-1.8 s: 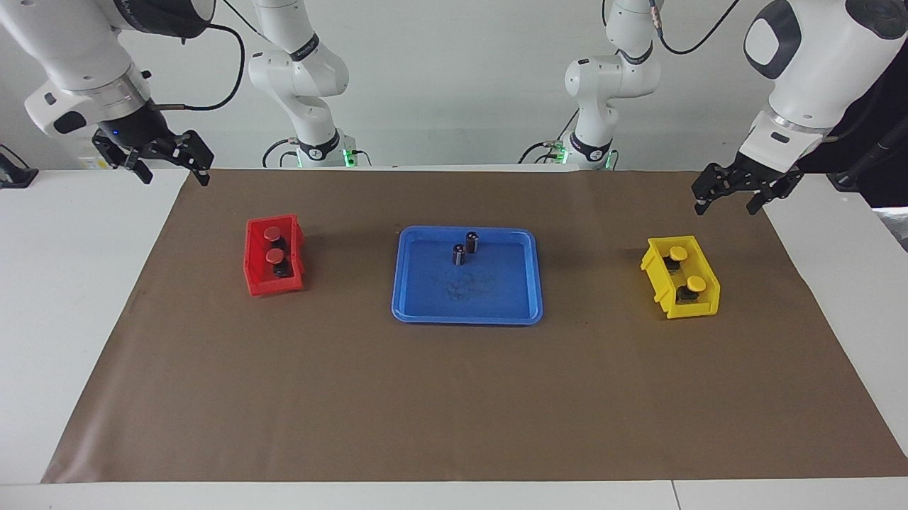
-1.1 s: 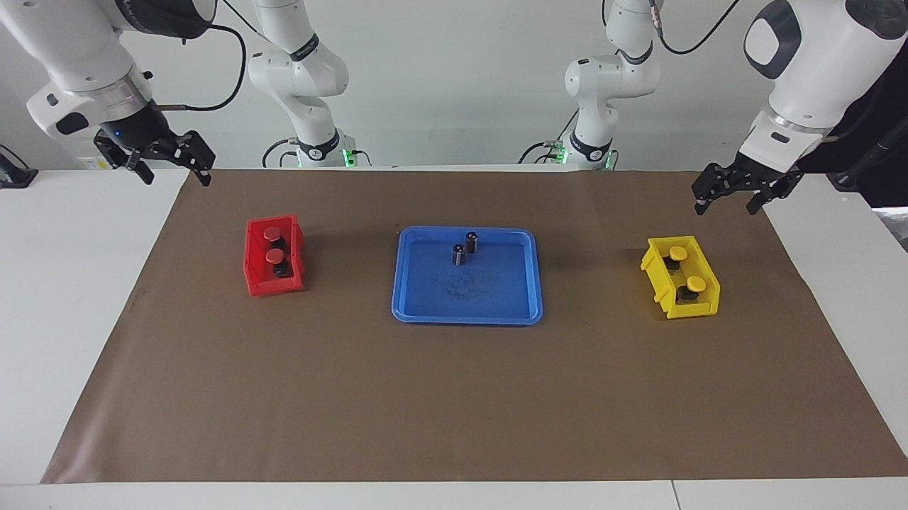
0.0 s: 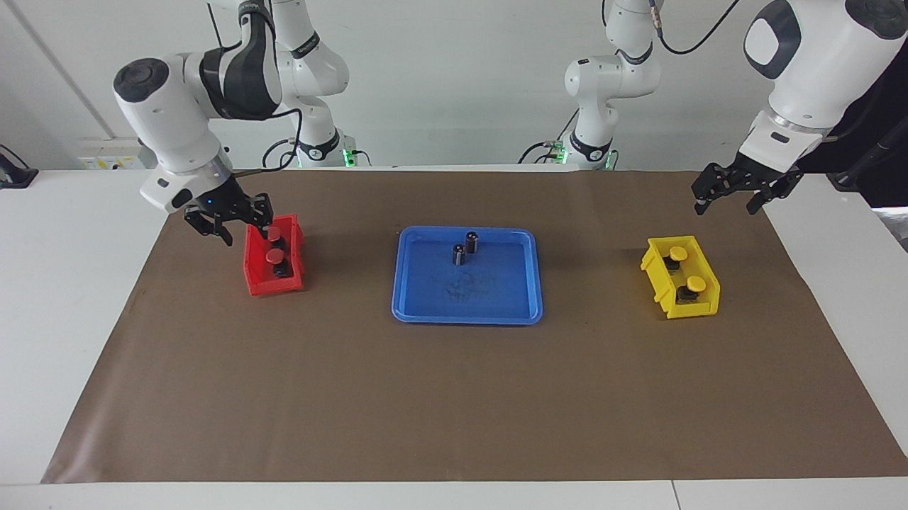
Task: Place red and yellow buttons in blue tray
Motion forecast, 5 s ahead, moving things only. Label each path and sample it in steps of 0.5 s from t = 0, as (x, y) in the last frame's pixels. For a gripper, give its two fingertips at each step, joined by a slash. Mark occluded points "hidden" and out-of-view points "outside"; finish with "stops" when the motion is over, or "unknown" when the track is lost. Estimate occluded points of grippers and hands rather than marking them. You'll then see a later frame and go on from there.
red push button: (278, 262) (278, 262) (278, 262) (278, 262) (278, 262) (271, 256) (261, 247) (342, 258) (434, 271) (461, 280) (460, 284)
robot's left gripper: (702, 211)/(751, 210) (702, 211)/(751, 210) (702, 211)/(751, 210) (693, 206)/(742, 207) (694, 201)/(743, 201) (701, 200)/(749, 199) (705, 207)/(751, 205) (698, 228)/(741, 226) (691, 266)/(723, 264) (688, 283)/(716, 280) (684, 288)/(710, 286)
robot's right gripper: (234, 247)/(266, 241) (251, 262)/(278, 255) (257, 265)/(283, 259) (261, 265)/(286, 259) (264, 264)/(286, 259) (265, 264)/(282, 260) (246, 249)/(265, 244) (322, 247)/(343, 245) (434, 272)/(453, 271) (453, 281)/(471, 281) (452, 284)/(469, 284)

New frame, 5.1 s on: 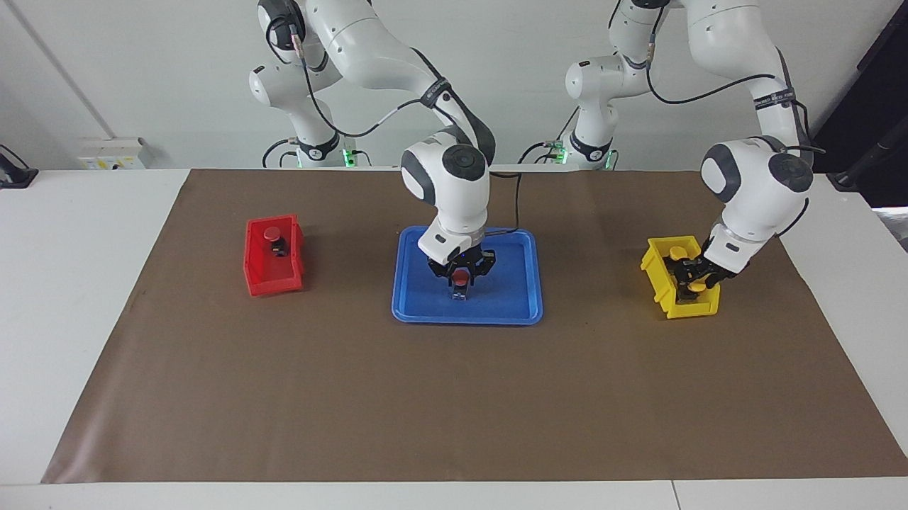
red push button: (275, 241) (275, 241) (275, 241) (275, 241) (275, 241) (275, 241) (275, 241) (275, 241) (274, 241) (270, 239) (256, 233)
yellow push button: (691, 289) (692, 288) (697, 266) (542, 268) (508, 282) (493, 286) stops
robot's left gripper: (682, 289)/(708, 286) (689, 290)/(705, 288) (701, 262)/(720, 259) (535, 265)/(552, 263) (499, 280)/(516, 278) (483, 285)/(500, 283) (479, 282)/(508, 279) (535, 256)/(573, 250) (675, 230)/(718, 228) (692, 224)/(737, 223) (704, 229)/(749, 228)
robot's right gripper: (450, 284)/(470, 283) (421, 282)/(454, 282) (284, 247)/(321, 245) (244, 227)/(276, 224) (256, 235)/(285, 232) (257, 238)/(285, 234) (252, 239)/(280, 234) (255, 240)/(282, 235) (258, 241)/(284, 236) (263, 241)/(280, 238) (243, 233)/(261, 229)

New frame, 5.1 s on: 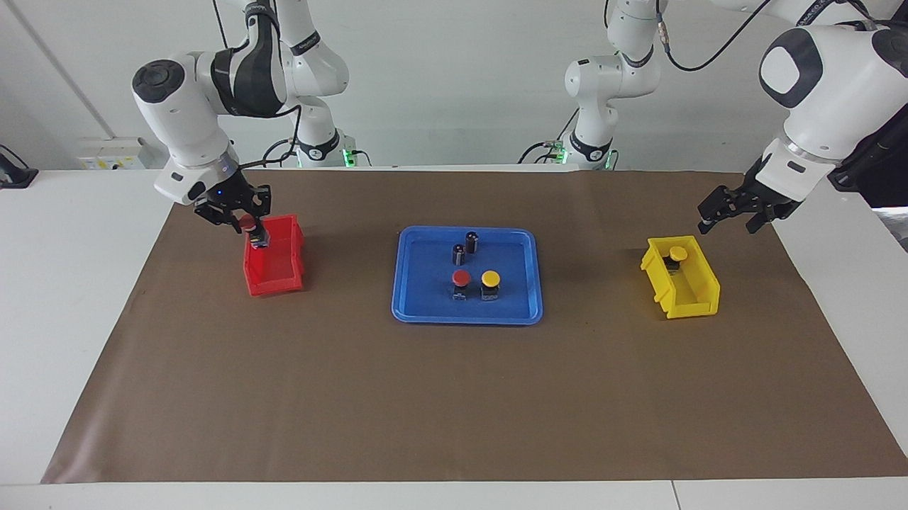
red push button: (254, 232) (350, 260) (424, 285) (422, 291) stops
yellow push button: (675, 258) (675, 258) (675, 258) (675, 258) (675, 258) (675, 258) (675, 258) (687, 244) (559, 255) (520, 278) (514, 286)
robot's left gripper: (706, 230)/(750, 229) (704, 232)/(748, 231) (693, 248)/(734, 248) (682, 260)/(709, 259) (671, 259)/(696, 258) (666, 254)/(689, 253) (671, 259)/(687, 258) (691, 242)/(707, 241) (545, 252)/(562, 249) (507, 279)/(523, 277) (507, 284)/(523, 282)
robot's right gripper: (240, 230)/(260, 226) (360, 251)/(380, 250) (412, 292)/(430, 291) (412, 292)/(430, 291) (409, 291)/(428, 289) (362, 276)/(407, 276) (267, 232)/(316, 239) (188, 197)/(241, 201) (155, 177)/(207, 181) stops

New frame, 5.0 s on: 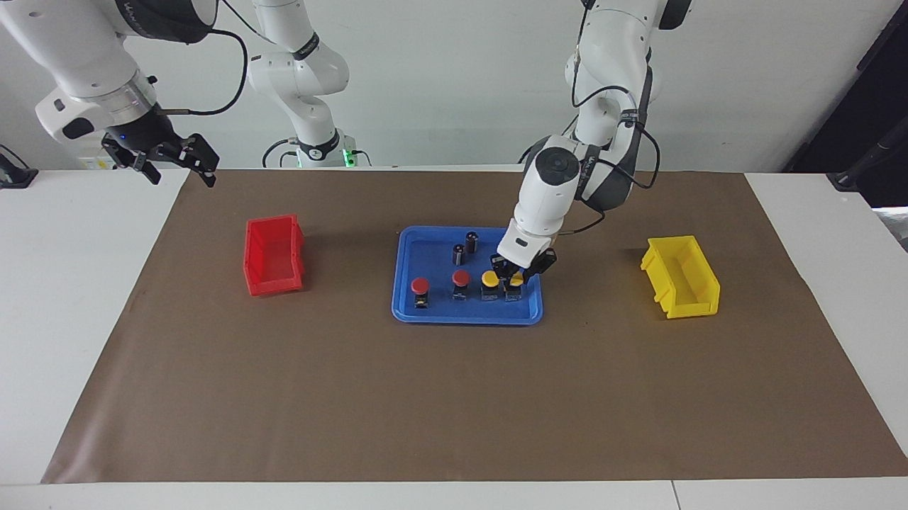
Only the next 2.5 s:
robot's left gripper: (507, 284)/(523, 282) (508, 285)/(524, 283) (510, 272)/(539, 268) (587, 228)/(624, 225) (678, 201)/(723, 201) (683, 203)/(729, 204)

